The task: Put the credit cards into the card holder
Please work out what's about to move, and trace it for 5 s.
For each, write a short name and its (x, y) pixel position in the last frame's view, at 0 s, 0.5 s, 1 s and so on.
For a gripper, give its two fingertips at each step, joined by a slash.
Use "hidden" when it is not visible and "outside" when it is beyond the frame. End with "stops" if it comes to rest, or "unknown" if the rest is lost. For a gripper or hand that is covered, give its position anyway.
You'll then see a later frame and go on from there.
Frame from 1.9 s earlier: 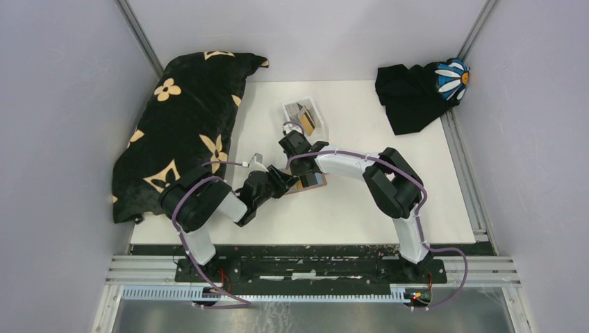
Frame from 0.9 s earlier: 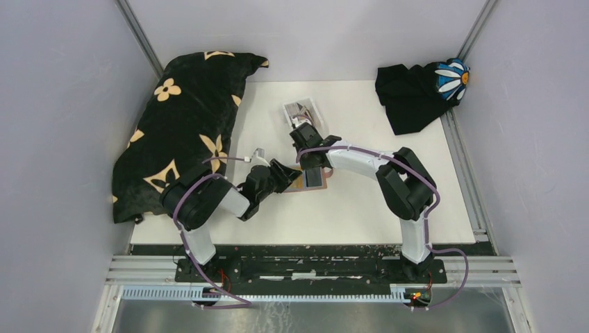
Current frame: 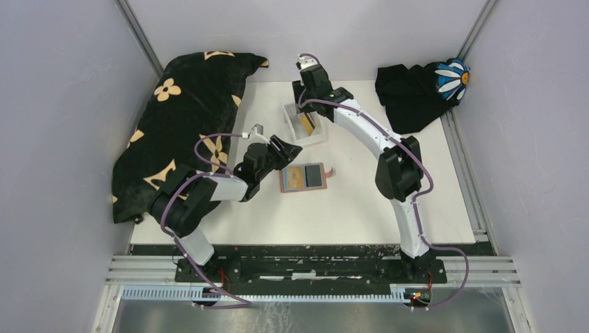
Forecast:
robot's left gripper: (293, 153)/(300, 147) (285, 149)/(292, 144) (284, 149)/(292, 144) (286, 143)/(293, 137) (290, 137)/(297, 131) (292, 142)/(300, 137) (289, 141)/(297, 136) stops
robot's right gripper: (298, 106)/(308, 104) (298, 118)/(306, 116) (302, 126)/(304, 126) (301, 123)/(302, 123) (300, 126)/(301, 126) (301, 132)/(302, 132) (303, 131)/(304, 131) (312, 124)/(313, 124) (308, 120)/(314, 120) (301, 110)/(314, 108) (297, 121)/(313, 118)

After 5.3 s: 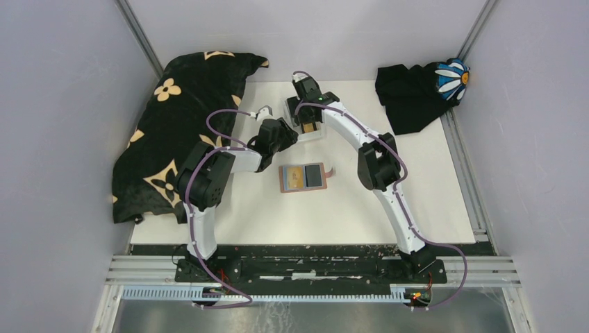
robot's right gripper: (298, 122)/(314, 118) (302, 122)/(314, 118) (305, 120)/(310, 119) (305, 124)/(314, 120) (307, 123)/(310, 121) (309, 122)/(309, 122) (311, 120)/(311, 120) (315, 120)/(315, 120) (319, 119)/(319, 119) stops

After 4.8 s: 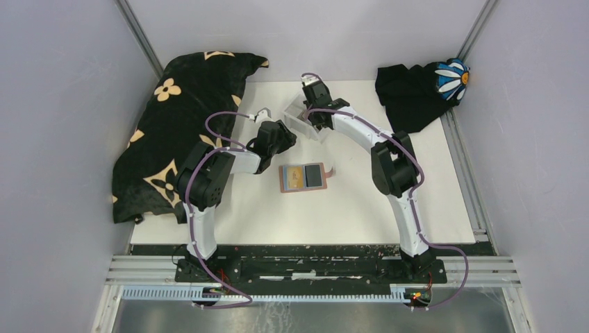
robot's left gripper: (286, 141)/(295, 136) (286, 138)/(295, 133) (281, 131)/(292, 125) (290, 106)/(303, 95) (305, 114)/(315, 100) (311, 115)/(317, 103) (314, 112)/(314, 111) (314, 115)/(314, 115) (313, 123)/(313, 123) (313, 118)/(313, 118) (313, 115)/(313, 115)
robot's right gripper: (321, 118)/(321, 118) (319, 115)/(319, 115) (324, 116)/(324, 116) (324, 117)/(324, 117) (319, 121)/(319, 121) (316, 121)/(316, 121) (318, 121)/(318, 121) (319, 121)/(323, 119) (322, 118)/(330, 115) (337, 122)/(346, 123) (341, 116)/(348, 120)

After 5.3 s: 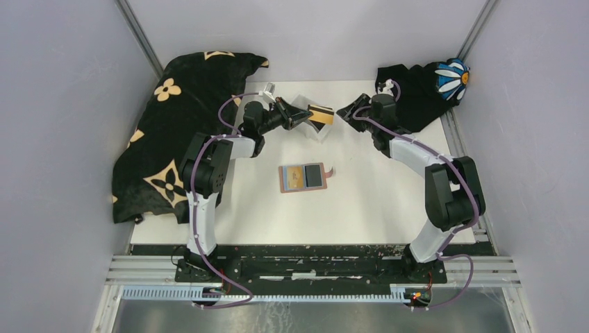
robot's right gripper: (338, 112)/(344, 116) (332, 114)/(336, 118) (330, 115)/(332, 118) (329, 116)/(331, 120) (330, 119)/(330, 120) (331, 120)/(331, 121) (332, 121)/(332, 122) (330, 121)/(333, 125) (329, 122)/(331, 125) (329, 120)/(331, 123) (330, 118)/(331, 120)

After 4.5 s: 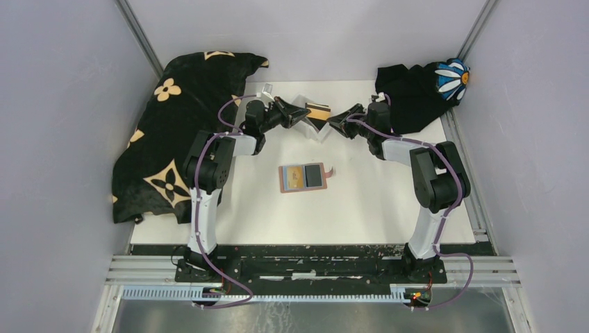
gold card with black stripe: (318, 111) (317, 111) (316, 111) (315, 110) (315, 108) (315, 107) (314, 107) (311, 109) (306, 112) (301, 116) (311, 137)
robot's left gripper: (310, 111)/(310, 111) (310, 112)/(310, 112) (309, 111)/(309, 111) (308, 111)/(308, 111) (308, 111)/(308, 111) (309, 115)/(310, 113) (309, 111)/(310, 108) (308, 112)/(309, 109) (306, 115)/(306, 115) (295, 117)/(295, 117) (307, 146)/(307, 146)
robot's right gripper: (329, 119)/(331, 123) (330, 118)/(331, 120) (329, 118)/(330, 118) (329, 113)/(329, 114) (328, 112)/(328, 112) (327, 108)/(327, 108) (328, 106)/(328, 106) (327, 107)/(327, 107) (327, 108)/(328, 108) (328, 118)/(332, 122) (336, 132)/(342, 134)

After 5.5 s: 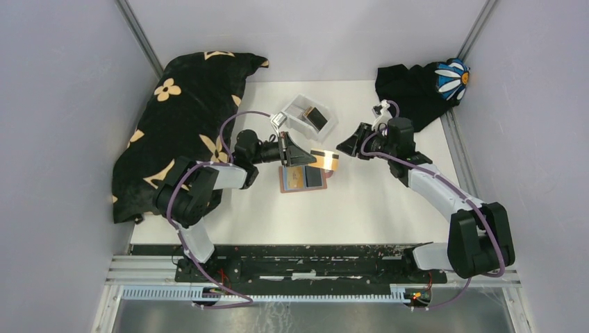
gold card with black stripe: (324, 160) (327, 164) (332, 161) (333, 160) (326, 157) (320, 153) (315, 151) (298, 147) (288, 162) (282, 177) (280, 177)
robot's left gripper: (316, 160)/(316, 160) (320, 164)/(320, 164) (325, 160)/(325, 160) (324, 158)/(324, 158) (314, 158)/(314, 153) (313, 156)/(313, 149) (314, 145)/(314, 145) (293, 141)/(293, 141) (283, 158)/(283, 158) (280, 173)/(280, 173) (277, 172)/(277, 172)
robot's right gripper: (338, 146)/(344, 148) (337, 147)/(343, 148) (332, 150)/(337, 151) (331, 152)/(331, 152) (329, 151)/(329, 151) (315, 148)/(315, 148) (315, 143)/(315, 143) (313, 143)/(320, 144) (315, 155)/(316, 155) (316, 163)/(316, 163) (316, 166)/(317, 166)

